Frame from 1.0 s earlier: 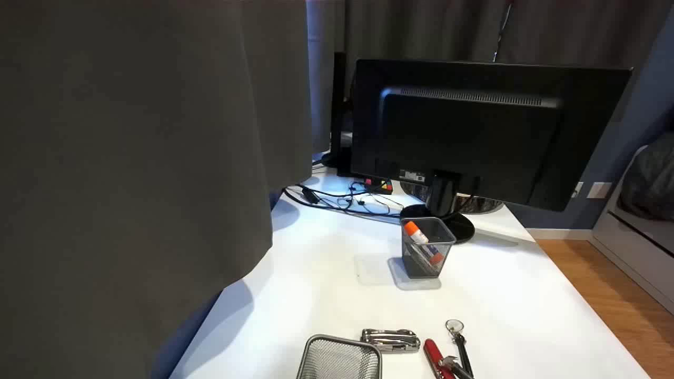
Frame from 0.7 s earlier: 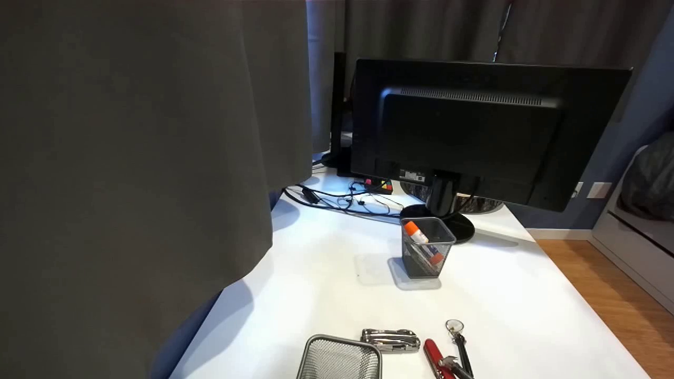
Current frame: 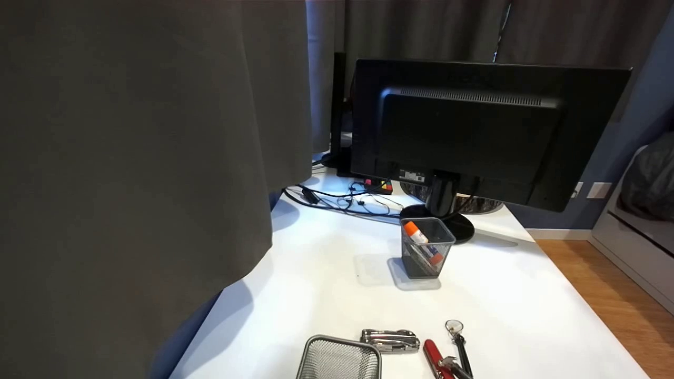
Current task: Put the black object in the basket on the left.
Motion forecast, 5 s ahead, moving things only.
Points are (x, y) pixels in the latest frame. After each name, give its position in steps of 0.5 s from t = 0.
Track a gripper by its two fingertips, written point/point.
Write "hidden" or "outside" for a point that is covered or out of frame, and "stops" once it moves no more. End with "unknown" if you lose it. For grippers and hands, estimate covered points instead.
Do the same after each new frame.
black-handled tool with round metal head: (462, 348) (462, 348) (462, 348) (462, 348) (462, 348) (462, 348) (462, 348) (462, 348) (457, 329) (441, 265) (431, 240)
gripper: outside (649, 202)/(642, 214) (578, 237)/(569, 255) (546, 252)/(507, 256) (510, 313)/(458, 311) (499, 315)/(448, 309) (481, 331)/(436, 321) (467, 342)/(448, 338) (461, 341)/(452, 339) (442, 255)/(433, 253) (431, 234)/(423, 232)

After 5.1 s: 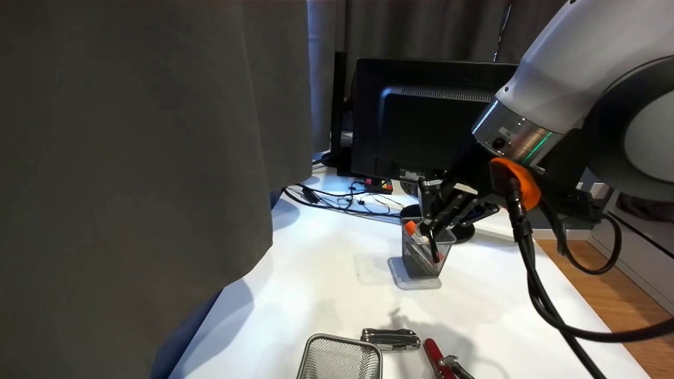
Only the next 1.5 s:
black-handled tool with round metal head: (430, 237) (413, 244) (369, 274) (350, 312)
gripper: (431, 234)/(423, 232) (417, 237)/(409, 235) (366, 254)/(356, 255) (349, 297)/(340, 301)

